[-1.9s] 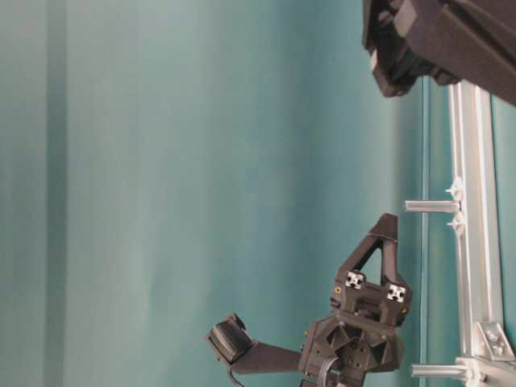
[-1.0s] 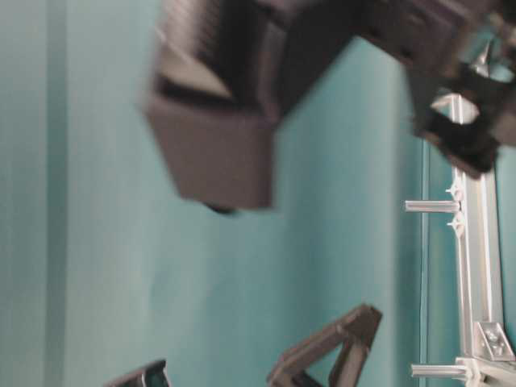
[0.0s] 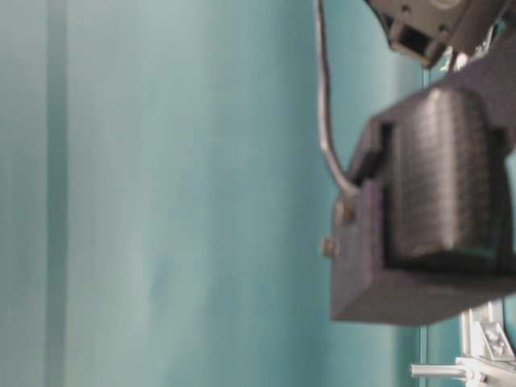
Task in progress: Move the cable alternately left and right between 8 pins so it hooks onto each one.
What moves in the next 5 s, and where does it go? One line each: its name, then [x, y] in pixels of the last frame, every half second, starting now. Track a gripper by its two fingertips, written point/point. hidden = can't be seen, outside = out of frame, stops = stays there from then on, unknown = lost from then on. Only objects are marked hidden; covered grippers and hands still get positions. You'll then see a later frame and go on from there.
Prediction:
white flat cable: hidden hidden [504, 68] [507, 150] [510, 233] hidden hidden hidden hidden hidden hidden
robot's right gripper: outside outside outside/[511, 39] outside/[510, 140] outside/[514, 212] outside outside outside outside outside outside

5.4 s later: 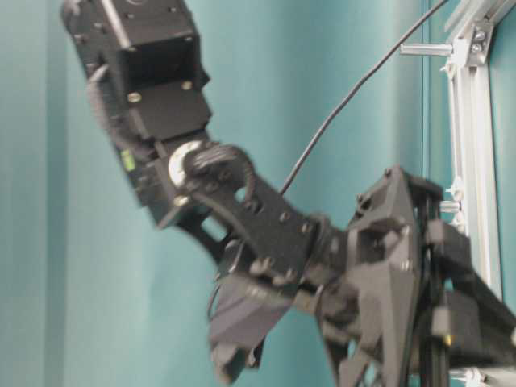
white flat cable: [514, 337] [488, 332] [492, 381] hidden hidden hidden [427, 375] [419, 365] [429, 353] [430, 351] [432, 345]
robot's right gripper: outside [458, 345]/[456, 326] outside outside outside outside/[404, 375] [399, 367]/[404, 351] [393, 343]/[400, 328] [434, 318]/[440, 302] [415, 310]/[424, 293] [443, 313]/[454, 297]

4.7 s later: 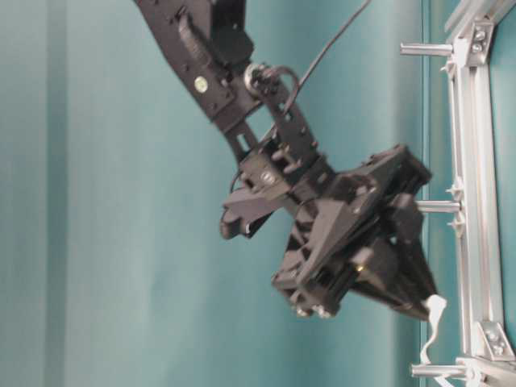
white flat cable: [425, 353] [437, 340] [447, 332] [448, 322] [446, 275] [422, 229] [417, 206] [415, 209] [430, 204] [445, 200] [449, 200]
robot's right gripper: [423, 318]/[434, 301] [444, 306]/[456, 291] [453, 278]/[464, 265] [437, 308]/[450, 298] [432, 150]/[437, 136] [385, 74]/[384, 60] [363, 41]/[358, 30] [349, 48]/[340, 40] [396, 41]/[387, 33] [420, 40]/[414, 30] [436, 10]/outside

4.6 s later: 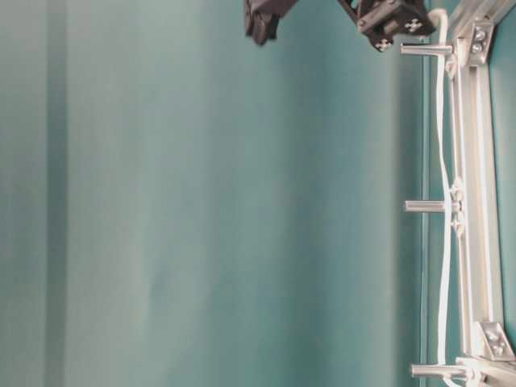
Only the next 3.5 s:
robot's right gripper: [428, 29]/[425, 17] [430, 6]/outside [462, 14]/outside [458, 27]/outside [415, 22]/outside [381, 34]/[404, 15] outside outside

